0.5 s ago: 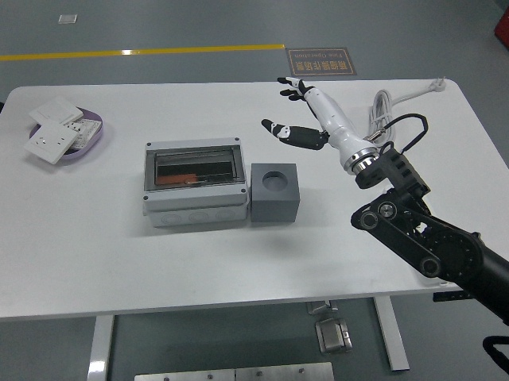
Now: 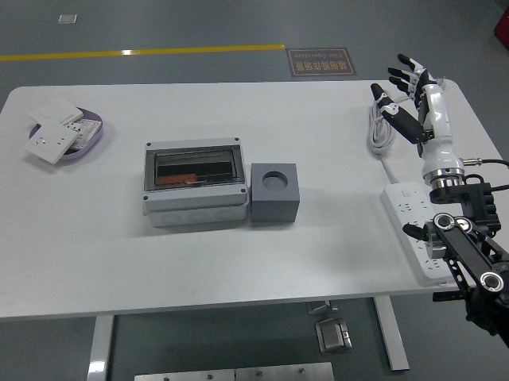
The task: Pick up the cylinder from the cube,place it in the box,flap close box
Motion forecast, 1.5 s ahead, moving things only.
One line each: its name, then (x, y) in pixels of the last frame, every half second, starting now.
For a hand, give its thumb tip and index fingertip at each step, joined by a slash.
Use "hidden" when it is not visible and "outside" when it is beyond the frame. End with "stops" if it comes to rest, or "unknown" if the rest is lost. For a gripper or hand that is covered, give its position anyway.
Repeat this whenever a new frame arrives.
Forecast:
white and black five-fingered robot hand: (374, 86)/(399, 56) (434, 82)/(449, 69) (418, 88)/(434, 72) (416, 82)/(431, 67)

